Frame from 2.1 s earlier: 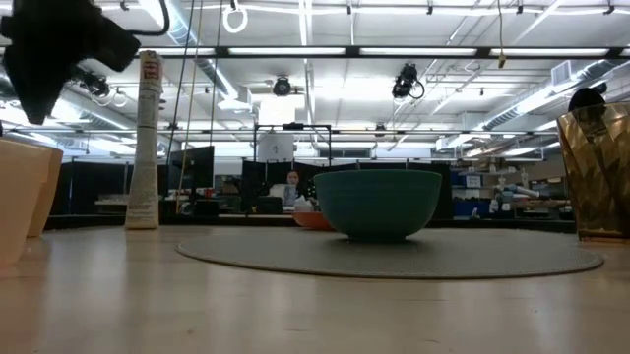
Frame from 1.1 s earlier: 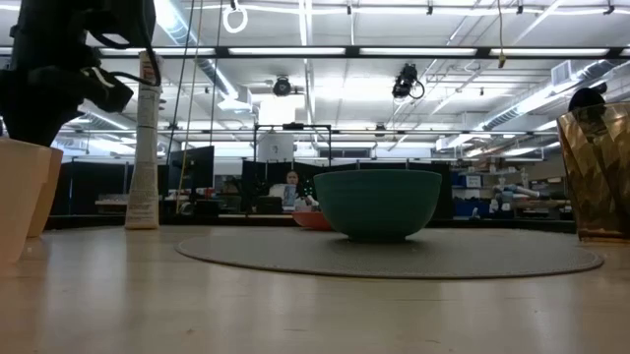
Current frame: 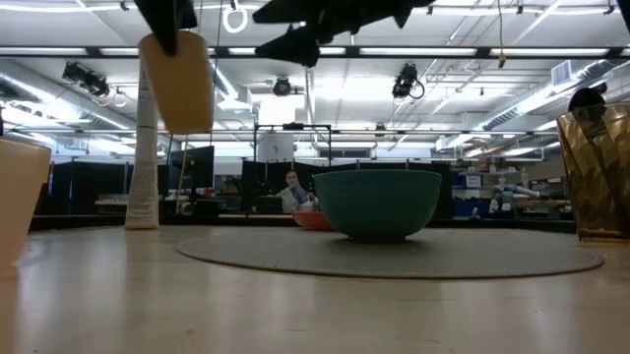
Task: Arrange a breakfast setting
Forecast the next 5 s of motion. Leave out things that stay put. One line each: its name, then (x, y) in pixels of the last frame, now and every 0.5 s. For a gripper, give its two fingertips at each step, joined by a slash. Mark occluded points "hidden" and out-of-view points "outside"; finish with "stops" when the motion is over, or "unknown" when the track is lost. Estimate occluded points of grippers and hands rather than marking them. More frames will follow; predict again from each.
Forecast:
orange cup: (178, 83) (226, 76) (246, 73) (263, 73) (280, 73) (338, 90) (380, 122) (394, 138) (396, 156) (399, 176) (399, 190)
robot's left gripper: (170, 55)/(170, 54) (212, 50)/(212, 49) (230, 49)/(229, 48) (234, 51)/(232, 50) outside outside outside (305, 6)/outside (324, 6)/outside (326, 14)/outside (328, 18)/(342, 3)
robot's right gripper: (252, 16)/(254, 52) (235, 43)/(230, 74) (235, 65)/(231, 92) (228, 71)/(230, 89) (250, 70)/(256, 89) (327, 79)/(325, 97) (377, 113)/(362, 131) (385, 137)/(372, 148) (386, 157)/(366, 167) (397, 179)/(371, 186) (397, 194)/(372, 198)

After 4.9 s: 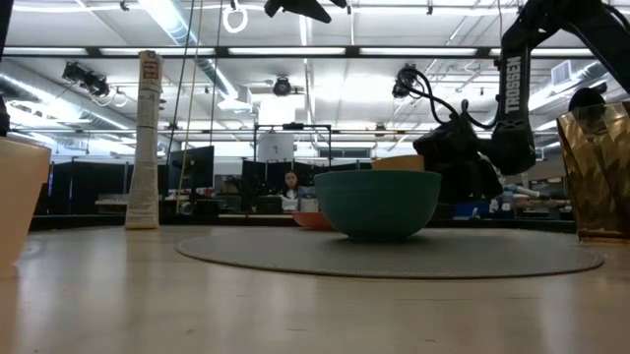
textured amber tumbler: (605, 172) (605, 172) (605, 172) (605, 172) (605, 172) (605, 172) (605, 172) (605, 172) (605, 172) (605, 172) (615, 180)
robot's left gripper: (328, 18)/(342, 3) (327, 19)/(341, 4) (326, 21)/(339, 7) (326, 21)/(339, 7) (327, 14)/outside outside outside outside outside outside outside
robot's right gripper: (397, 192)/(372, 195) (392, 205)/(369, 208) (391, 194)/(369, 201) (411, 197)/(390, 204) (425, 194)/(411, 199) (448, 137)/(441, 152) (512, 54)/(509, 79) (563, 85)/(559, 95) (598, 105)/(589, 113) (593, 107)/(591, 109) (594, 106)/(593, 107)

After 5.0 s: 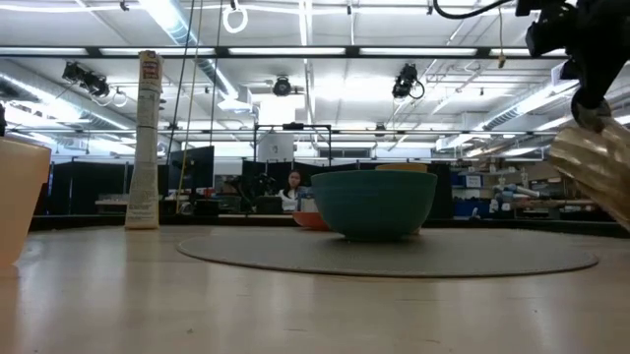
metal spoon: (610, 155) (597, 129) (583, 102) (574, 76) (565, 41) (549, 45) (537, 122) (525, 199) (519, 235) stops
robot's right gripper: (594, 106)/(593, 107) (581, 53)/(581, 54) (574, 59)/(574, 60) (566, 54)/(566, 55) (556, 23)/(556, 24) (538, 63)/(538, 64) (496, 153)/(496, 153) (475, 194)/(475, 196) (470, 183)/(467, 193) (494, 74)/(489, 93) outside/(559, 27)

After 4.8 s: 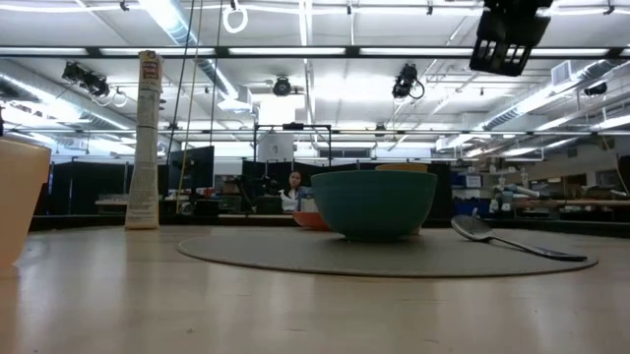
textured amber tumbler: hidden hidden hidden hidden hidden hidden hidden (570, 90) (578, 152) (598, 169) (604, 171)
robot's right gripper: outside/(519, 35) outside/(606, 28) outside outside outside outside outside (599, 14)/(598, 16) (603, 103)/(602, 103) (627, 123)/(620, 125) (610, 89)/(591, 103)

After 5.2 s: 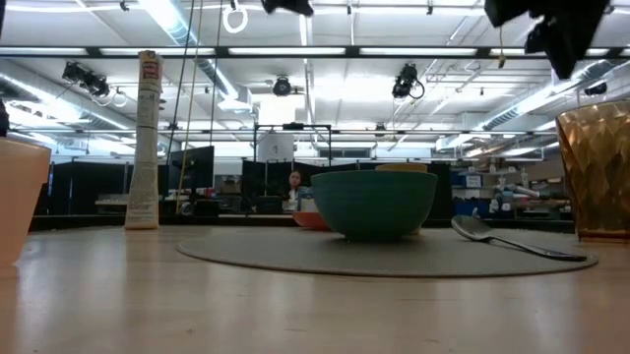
red-orange plate: (329, 220) (329, 220) (329, 220) (328, 220) (323, 209) (303, 148) (283, 88) (256, 58) (246, 142) (276, 203) (272, 234)
robot's left gripper: (309, 11)/outside (324, 124)/(321, 118) (325, 198)/(320, 200) (321, 217)/(317, 220) (325, 222)/(324, 222) (296, 157)/(295, 157) (271, 48)/(270, 47) (194, 0)/outside (152, 136)/(147, 136) (180, 161)/(166, 160) (185, 138)/(153, 132)
robot's right gripper: (583, 61)/(571, 79) (546, 3)/(548, 26) (528, 11)/(530, 31) (519, 12)/(523, 32) (517, 12)/(521, 32) (520, 11)/(520, 31) outside/(507, 13) outside outside outside outside

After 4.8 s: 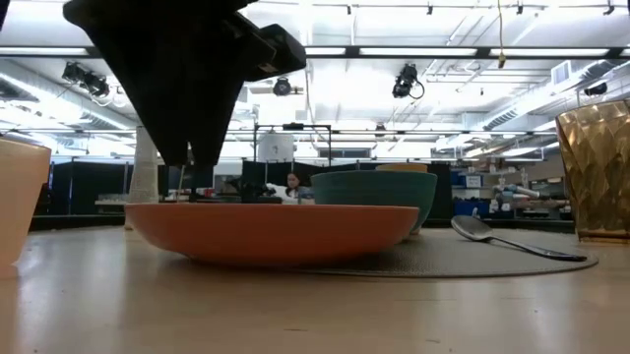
slice of bread: hidden hidden hidden hidden hidden hidden (303, 45) (266, 151) (276, 179) (281, 188) hidden
robot's left gripper: (191, 164)/(161, 162) (223, 61)/(201, 47) (275, 3)/outside outside (275, 2)/outside outside outside outside outside outside outside
robot's right gripper: outside outside outside outside outside outside (339, 26)/(348, 38) (300, 106)/(312, 114) (306, 136)/(319, 144) (315, 152)/(347, 168) (316, 48)/(348, 73)

